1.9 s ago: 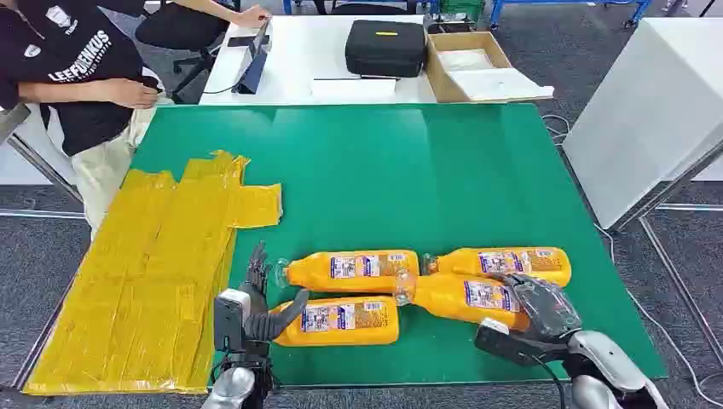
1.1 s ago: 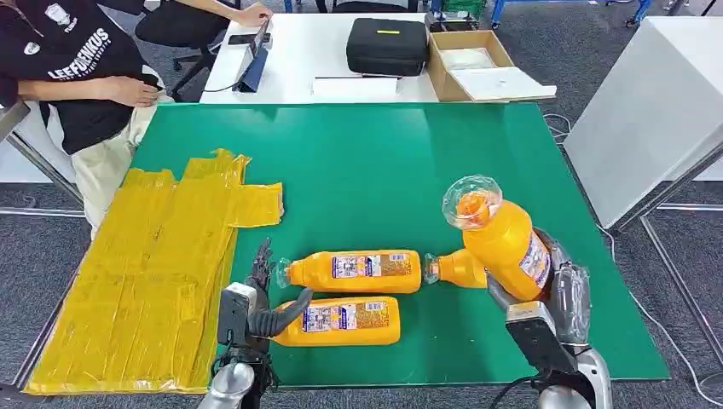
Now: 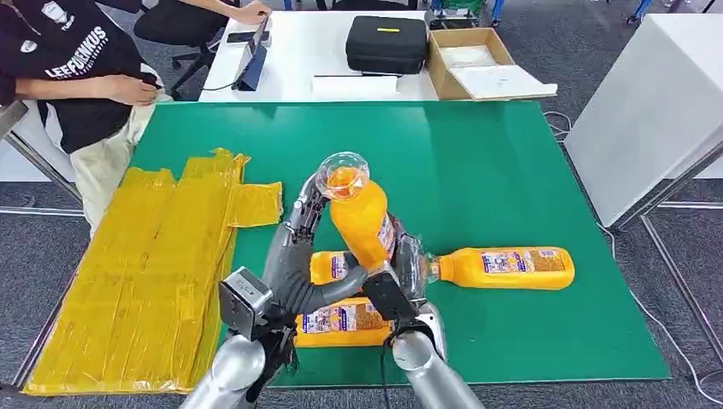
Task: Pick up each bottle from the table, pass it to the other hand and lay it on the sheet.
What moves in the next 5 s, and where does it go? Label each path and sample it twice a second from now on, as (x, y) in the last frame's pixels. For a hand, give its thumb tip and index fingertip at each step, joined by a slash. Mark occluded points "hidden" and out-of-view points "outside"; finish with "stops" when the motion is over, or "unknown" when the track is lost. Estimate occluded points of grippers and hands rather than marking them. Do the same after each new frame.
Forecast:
orange juice bottle: (361, 220) (346, 230) (333, 241) (331, 242) (331, 241) (326, 237) (297, 236) (254, 237) (216, 242) (201, 259) (194, 276)
left robot hand: (365, 271)/(324, 172) (365, 266)/(325, 165) (366, 259)/(329, 159) (366, 259)/(332, 169) (364, 255)/(343, 193) (359, 250)/(343, 195) (326, 253)/(311, 195) (275, 261)/(261, 197) (235, 269)/(224, 203) (239, 278)/(239, 225) (231, 293)/(233, 243)
right robot hand: (359, 269)/(387, 215) (336, 262)/(370, 213) (333, 279)/(355, 216) (333, 281)/(352, 219) (333, 281)/(352, 219) (330, 282)/(358, 214) (356, 286)/(407, 218) (402, 292)/(482, 229) (441, 295)/(544, 237) (453, 284)/(551, 227) (451, 280)/(542, 222)

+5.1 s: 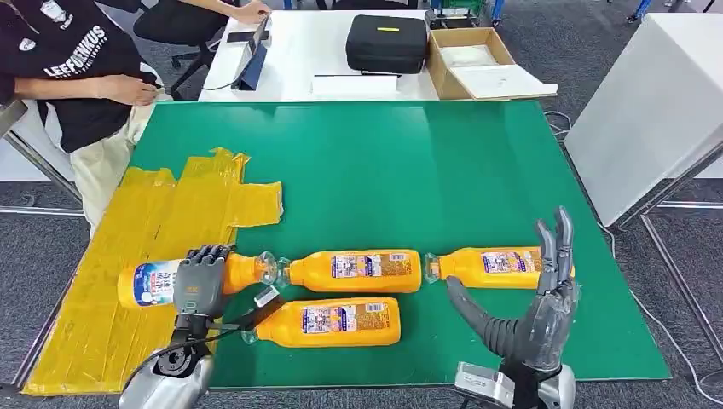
orange juice bottle: (192, 279) (186, 262) (186, 271) stops
left robot hand: (229, 296)/(232, 246) (225, 286)/(216, 230) (221, 289)/(215, 229) (231, 265)/(200, 208) (246, 254)/(201, 196) (271, 262)/(225, 199) (278, 261)/(234, 198) (283, 261)/(240, 198) (282, 263)/(238, 201) (280, 265)/(236, 204) (278, 266)/(231, 205)
right robot hand: (451, 279)/(540, 221) (446, 281)/(532, 224) (448, 271)/(531, 212) (481, 272)/(525, 207) (503, 273)/(523, 206) (508, 276)/(529, 211) (516, 281)/(524, 233) (521, 285)/(519, 247) (513, 285)/(517, 236) (508, 285)/(516, 229) (510, 278)/(517, 235)
person's right hand: (149, 84)/(157, 93) (149, 84)/(157, 93) (149, 84)/(157, 93) (149, 84)/(157, 93) (149, 84)/(157, 93) (149, 84)/(157, 93) (150, 84)/(159, 92) (151, 83)/(160, 91) (147, 82)/(160, 91) (127, 59)/(140, 70) (161, 167)/(160, 189)

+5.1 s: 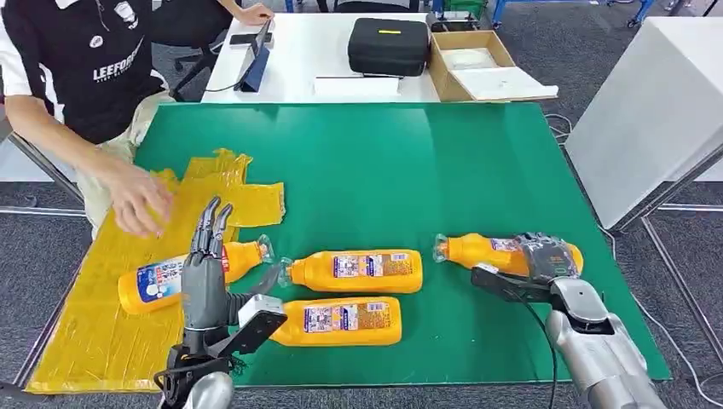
orange juice bottle: (190, 276) (192, 275) (200, 187) (206, 115) (201, 104) stops
orange juice bottle: (512, 256) (515, 255) (501, 245) (489, 231) (476, 212) (436, 215) (395, 218) (367, 221) (357, 222) (346, 223) (329, 225)
left robot hand: (278, 266)/(230, 206) (275, 267)/(227, 207) (272, 273)/(226, 212) (270, 277)/(224, 217) (275, 274)/(229, 213) (300, 267)/(260, 197) (326, 261)/(291, 182) (344, 257)/(311, 174) (350, 258)/(316, 178) (354, 259)/(322, 179) (352, 256)/(326, 171)
right robot hand: (511, 277)/(517, 236) (514, 275)/(523, 236) (500, 263)/(515, 229) (487, 252)/(508, 217) (474, 243)/(500, 194) (429, 244)/(461, 198) (384, 246)/(422, 201) (355, 248)/(394, 203) (349, 253)/(382, 203) (343, 259)/(368, 204) (334, 265)/(349, 205)
person's right hand: (172, 197)/(167, 221) (174, 255)/(179, 290) (184, 173)/(193, 199) (192, 104)/(203, 124) (186, 93)/(194, 115) (167, 97)/(175, 114) (147, 102)/(156, 113) (136, 104)/(145, 113) (136, 105)/(145, 113) (136, 106)/(144, 114) (132, 107)/(139, 118)

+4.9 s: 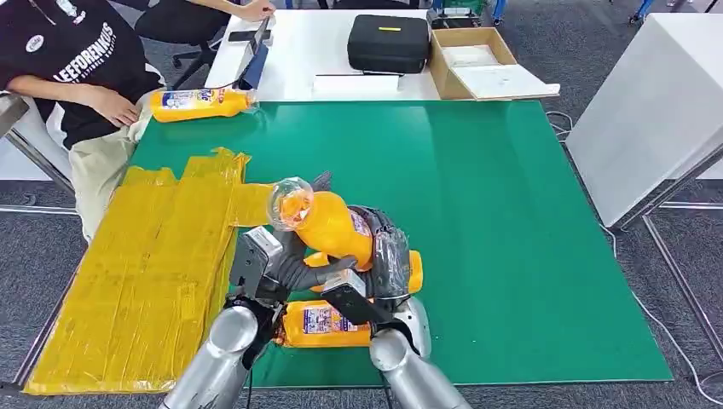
orange juice bottle: (332, 227) (314, 215) (300, 216) (292, 218) (282, 218) (264, 211) (249, 211) (203, 217) (159, 225) (157, 235) (165, 245)
left robot hand: (354, 260)/(329, 174) (345, 241)/(316, 160) (334, 239)/(308, 162) (326, 240)/(300, 174) (314, 237)/(289, 187) (292, 223)/(272, 181) (278, 221)/(261, 182) (230, 243)/(218, 188) (194, 251)/(189, 198) (191, 258)/(188, 204) (196, 266)/(193, 209)
right robot hand: (337, 267)/(352, 207) (323, 258)/(337, 200) (312, 257)/(324, 202) (306, 257)/(313, 201) (305, 263)/(316, 198) (305, 270)/(337, 195) (319, 275)/(368, 195) (373, 285)/(446, 214) (392, 285)/(471, 216) (396, 285)/(473, 216) (399, 285)/(475, 217)

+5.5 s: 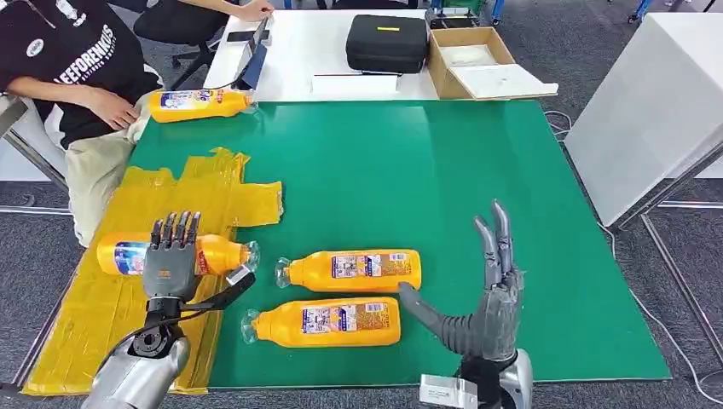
orange juice bottle: (173, 254) (183, 249) (192, 243) (195, 219) (195, 182) (195, 148) (194, 125) (193, 115) stops
left robot hand: (201, 275)/(198, 214) (218, 273)/(207, 205) (235, 271)/(217, 197) (259, 260)/(232, 187) (277, 250)/(243, 181) (292, 242)/(252, 176) (296, 240)/(258, 175) (294, 237)/(255, 174) (291, 236)/(249, 175) (287, 236)/(245, 176) (284, 236)/(240, 177)
right robot hand: (402, 286)/(477, 218) (405, 273)/(457, 204) (408, 260)/(438, 190) (404, 253)/(421, 183) (391, 257)/(395, 189) (378, 263)/(371, 196) (365, 270)/(355, 204) (357, 274)/(353, 205) (357, 273)/(356, 203) (358, 270)/(357, 201) (359, 267)/(357, 200)
person's right hand: (132, 107)/(139, 118) (136, 108)/(142, 118) (140, 108)/(144, 119) (147, 114)/(150, 131) (152, 125)/(156, 152) (152, 132)/(156, 163) (130, 119)/(131, 137) (123, 111)/(126, 123) (125, 109)/(130, 120) stops

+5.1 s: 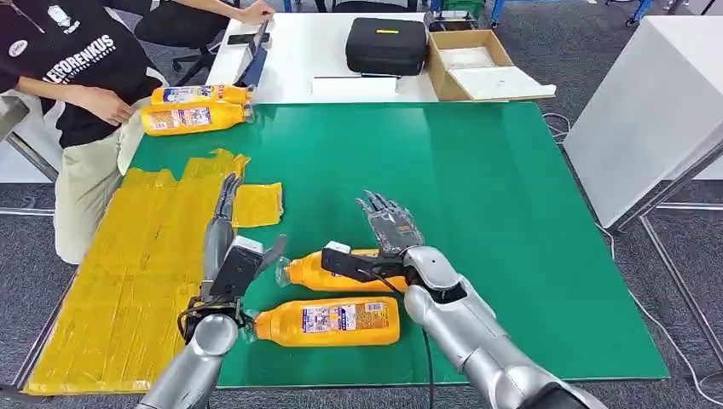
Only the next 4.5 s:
left robot hand: (284, 236)/(239, 177) (274, 244)/(229, 188) (269, 246)/(223, 191) (268, 244)/(221, 189) (266, 244)/(218, 191) (263, 245)/(213, 193) (260, 246)/(211, 194) (259, 248)/(210, 198) stops
right robot hand: (359, 267)/(357, 200) (366, 259)/(362, 190) (367, 267)/(365, 201) (368, 273)/(366, 206) (365, 286)/(362, 228) (364, 296)/(361, 243) (366, 295)/(366, 244) (369, 288)/(376, 237) stops

